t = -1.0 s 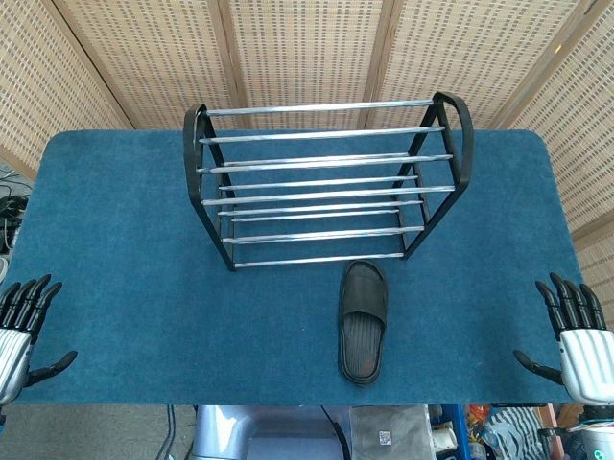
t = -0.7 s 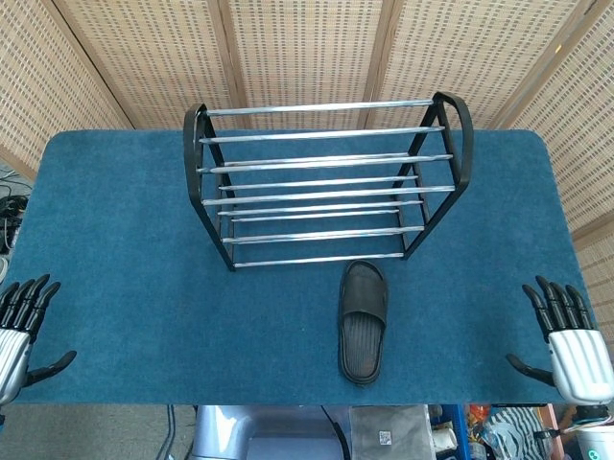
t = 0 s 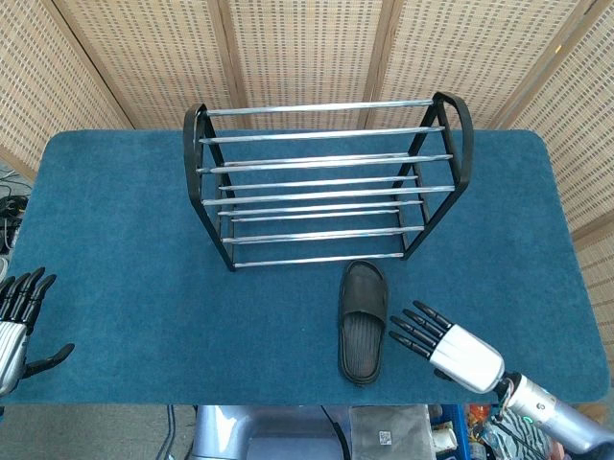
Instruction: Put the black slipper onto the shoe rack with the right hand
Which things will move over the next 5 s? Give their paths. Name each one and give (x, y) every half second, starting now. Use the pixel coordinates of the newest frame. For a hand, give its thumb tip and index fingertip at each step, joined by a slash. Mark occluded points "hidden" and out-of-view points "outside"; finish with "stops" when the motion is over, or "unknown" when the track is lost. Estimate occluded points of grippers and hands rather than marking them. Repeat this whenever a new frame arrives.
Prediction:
black slipper: (363, 322) (363, 322) (363, 322) (358, 321) (362, 324) (371, 330) (388, 337) (383, 302) (375, 238) (380, 187) (374, 186)
left robot hand: (74, 345)/(56, 275) (73, 342)/(56, 273) (72, 340)/(53, 271) (70, 339)/(49, 269) (68, 339)/(47, 269) (69, 340)/(48, 270) (71, 341)/(51, 272) (72, 340)/(54, 269) (70, 334)/(51, 264) stops
right robot hand: (435, 372)/(390, 333) (390, 362)/(355, 345) (370, 361)/(337, 349) (356, 357)/(329, 347) (356, 360)/(333, 352) (364, 368)/(343, 363) (383, 384)/(362, 381) (378, 354)/(356, 350) (366, 287)/(343, 282) (362, 240)/(340, 233) (358, 239)/(334, 228)

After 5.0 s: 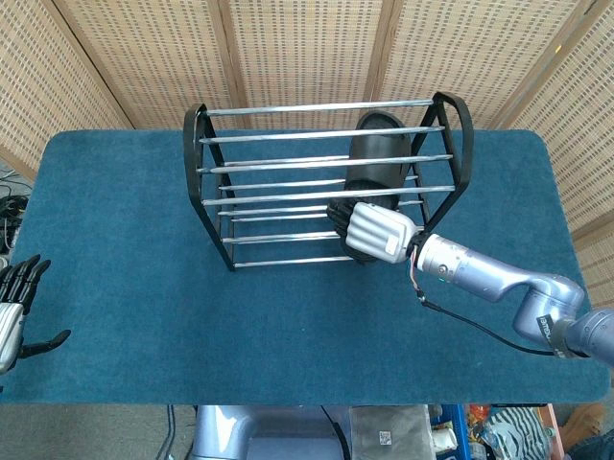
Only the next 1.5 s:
black slipper: (374, 186) (367, 195) stops
right robot hand: (358, 239)/(334, 228) (351, 250)/(316, 225) (381, 287)/(347, 266) (456, 323)/(444, 272)

